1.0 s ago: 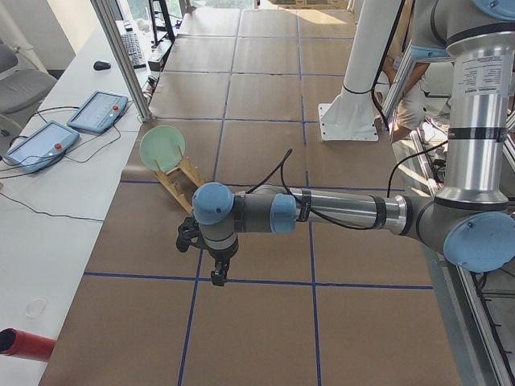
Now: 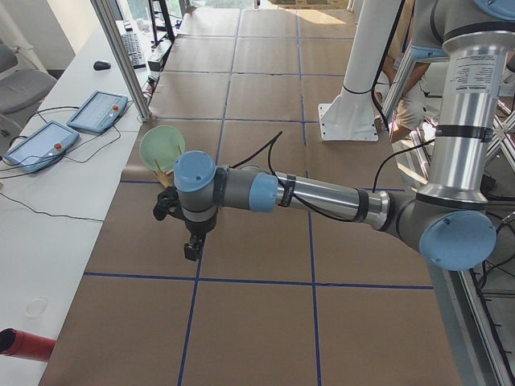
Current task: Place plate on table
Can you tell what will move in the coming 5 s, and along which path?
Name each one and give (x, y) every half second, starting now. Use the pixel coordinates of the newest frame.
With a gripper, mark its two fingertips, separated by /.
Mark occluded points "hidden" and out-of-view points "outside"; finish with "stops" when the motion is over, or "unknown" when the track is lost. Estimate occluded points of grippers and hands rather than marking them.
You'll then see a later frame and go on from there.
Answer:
light green plate: (163, 148) (163, 148) (163, 148) (162, 148) (161, 146) (160, 145) (164, 139) (182, 119) (200, 99) (224, 112) (248, 133)
black robot gripper: (191, 260)/(197, 253) (181, 217)/(186, 211) (171, 174)/(175, 168) (163, 142)/(166, 136) (161, 139)/(164, 135) (159, 136)/(162, 133) (162, 128)/(164, 126) (175, 105)/(178, 103) (189, 82)/(192, 80) (212, 97)/(215, 94) (238, 120)/(240, 117)

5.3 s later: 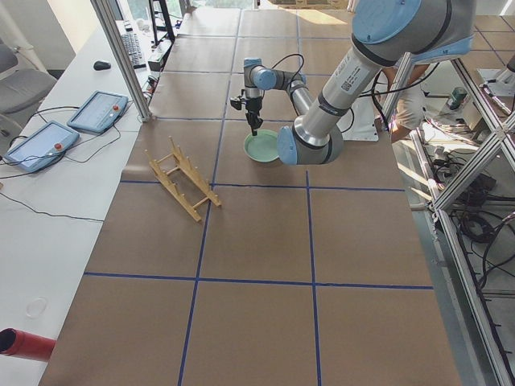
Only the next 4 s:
black robot gripper: (254, 135)/(256, 132) (245, 139)/(247, 134) (222, 143)/(225, 137) (199, 147)/(203, 141) (183, 204)/(189, 197) (196, 259)/(202, 253) (217, 290)/(222, 284) stops

